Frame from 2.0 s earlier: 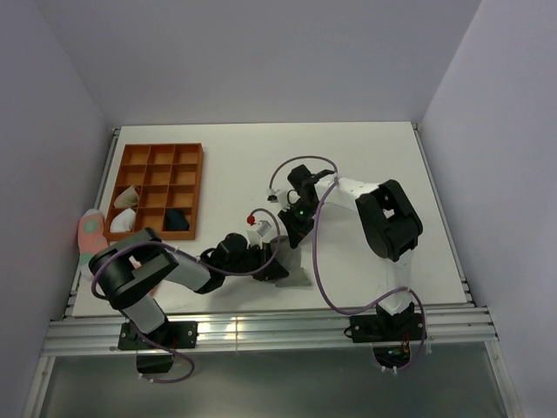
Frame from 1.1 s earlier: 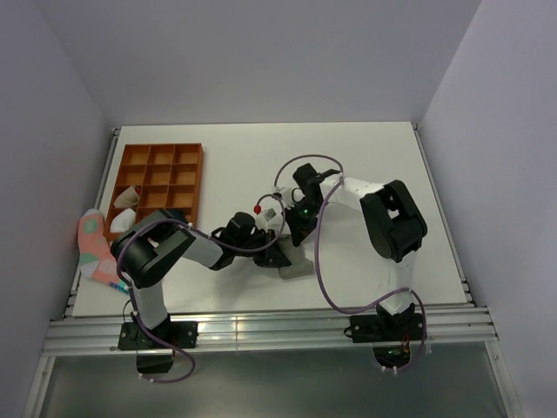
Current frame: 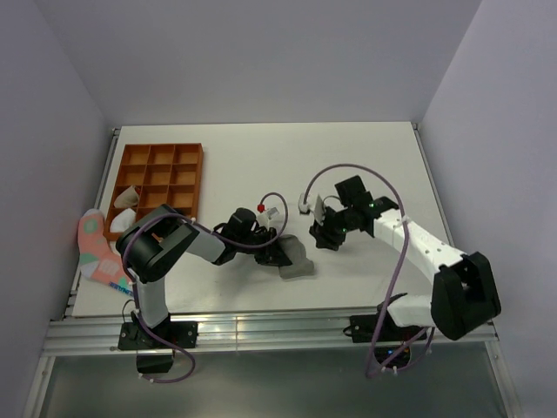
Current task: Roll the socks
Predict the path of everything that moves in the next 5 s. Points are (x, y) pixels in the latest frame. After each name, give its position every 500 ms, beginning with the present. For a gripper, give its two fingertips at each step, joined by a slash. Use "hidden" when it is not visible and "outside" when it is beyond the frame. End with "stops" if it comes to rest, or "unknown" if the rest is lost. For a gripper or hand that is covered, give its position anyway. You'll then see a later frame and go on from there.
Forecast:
gray sock: (295, 258) (294, 258) (294, 258) (293, 258) (290, 260) (288, 260) (287, 261) (285, 261) (283, 260) (280, 256) (284, 260)
robot's left gripper: (288, 267)/(289, 267) (288, 268)/(288, 268) (288, 268)/(288, 268) (288, 268)/(288, 268) (286, 267)/(286, 267) (284, 263)/(284, 263) (275, 253)/(278, 252) (264, 243)/(266, 243) (248, 255)/(248, 254) (261, 258)/(264, 259) (270, 247)/(275, 249)
robot's right gripper: (316, 246)/(319, 234) (310, 271)/(308, 254) (301, 284)/(297, 266) (297, 279)/(294, 264) (292, 273)/(291, 266) (290, 273)/(289, 266) (290, 272)/(289, 265) (288, 271)/(288, 264) (285, 267)/(285, 262) (281, 264)/(282, 261) (285, 269)/(287, 268)

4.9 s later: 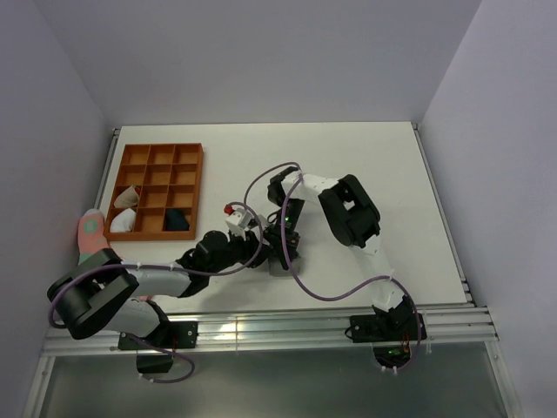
gray sock: (283, 260) (285, 260) (286, 260) (286, 260) (288, 260) (290, 260) (291, 260) (291, 259) (296, 256) stops
robot's left gripper: (268, 247)/(273, 249) (276, 256)/(281, 260) (278, 260)/(283, 264) (280, 261)/(282, 264) (273, 260)/(279, 265) (281, 262)/(283, 264) (284, 262)/(284, 262) (285, 258)/(285, 258) (289, 255)/(289, 255) stops
robot's right gripper: (285, 269)/(286, 267) (286, 269)/(287, 268) (286, 269)/(287, 268) (286, 269)/(287, 268) (286, 270)/(287, 268) (288, 269)/(289, 268) (288, 269)/(291, 266) (296, 253)/(299, 249) (312, 250)/(315, 242) (320, 246)/(323, 238) (321, 255)/(323, 242)

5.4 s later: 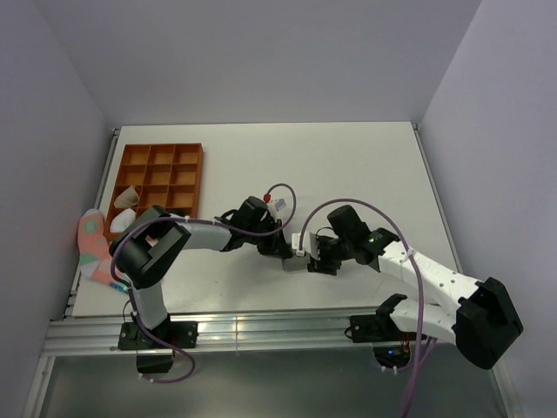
robot's left gripper: (290, 257)/(290, 257) (290, 258)/(290, 258) (289, 258)/(289, 258) (287, 257)/(287, 257) (279, 251)/(280, 250) (268, 246)/(272, 244) (268, 257)/(273, 254) (278, 261)/(283, 256) stops
robot's right gripper: (312, 270)/(311, 253) (303, 274)/(300, 258) (301, 268)/(299, 252) (297, 264)/(296, 254) (294, 262)/(295, 254) (292, 260)/(293, 253) (291, 259)/(293, 254) stops

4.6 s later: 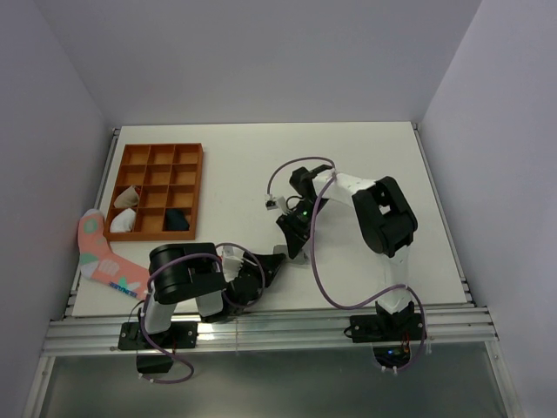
gray sock: (290, 254) (286, 254) (278, 249) (275, 240) (273, 231) (271, 224) (269, 221) (266, 224) (264, 232) (261, 234) (254, 233)
robot's left gripper: (281, 260)/(284, 254) (277, 259)/(280, 253) (272, 256)/(274, 249) (271, 250)/(273, 243) (265, 241)/(267, 233) (263, 229)/(265, 221) (263, 227)/(265, 218) (261, 222)/(263, 213) (260, 217)/(262, 210) (260, 216)/(261, 211) (252, 213)/(255, 209)
robot's right gripper: (291, 258)/(293, 254) (287, 256)/(290, 253) (280, 248)/(283, 245) (277, 229)/(282, 225) (275, 222)/(280, 217) (274, 223)/(278, 218) (270, 221)/(275, 215) (266, 228)/(270, 222) (262, 240)/(265, 234) (262, 239)/(265, 234) (261, 233)/(267, 223)

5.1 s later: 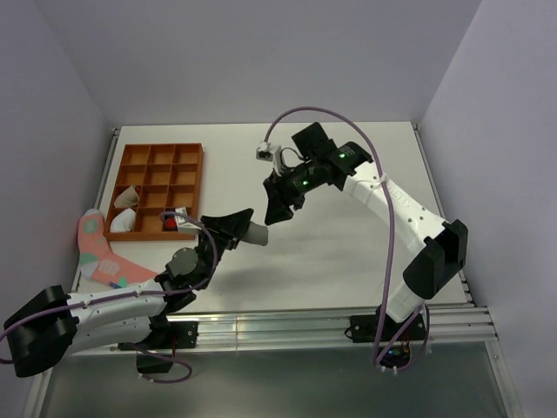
gray sock: (251, 233) (249, 231) (255, 228) (255, 228) (254, 228) (250, 227) (249, 226) (250, 219) (250, 204) stops
robot's left gripper: (249, 212)/(250, 208) (251, 208)/(251, 206) (257, 203)/(257, 203) (258, 202)/(258, 201) (257, 201)/(257, 201) (250, 200)/(251, 200) (242, 200)/(244, 200) (227, 203)/(228, 203) (229, 213)/(231, 212) (237, 209)/(241, 208) (241, 205)/(244, 204)
robot's right gripper: (265, 223)/(271, 212) (270, 228)/(272, 212) (260, 233)/(261, 216) (257, 232)/(258, 223) (257, 230)/(258, 225) (254, 228)/(254, 223) (254, 227)/(254, 222) (256, 222)/(257, 218) (256, 206)/(258, 202) stops

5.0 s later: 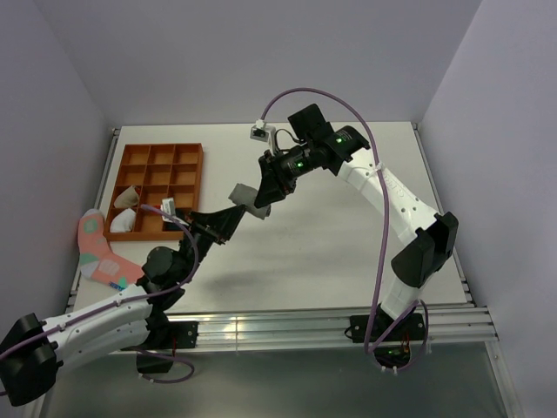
gray sock: (250, 201) (249, 203) (247, 205) (245, 207) (244, 209) (241, 209) (236, 209) (230, 205) (206, 181) (184, 179) (180, 181)
robot's left gripper: (241, 205)/(244, 204) (243, 205)/(246, 204) (244, 205)/(247, 204) (243, 204)/(246, 203) (244, 204)/(246, 204) (243, 206)/(246, 205) (237, 205)/(240, 204) (229, 201)/(232, 199) (203, 180)/(209, 175) (171, 177)/(177, 171) (174, 179)/(179, 173)
robot's right gripper: (255, 205)/(257, 201) (253, 207)/(256, 203) (251, 209)/(254, 205) (250, 213)/(252, 208) (249, 216)/(250, 211) (249, 217)/(251, 212) (245, 223)/(252, 209) (258, 224)/(266, 204) (291, 211)/(302, 191) (328, 207)/(344, 188) (338, 207)/(355, 190)

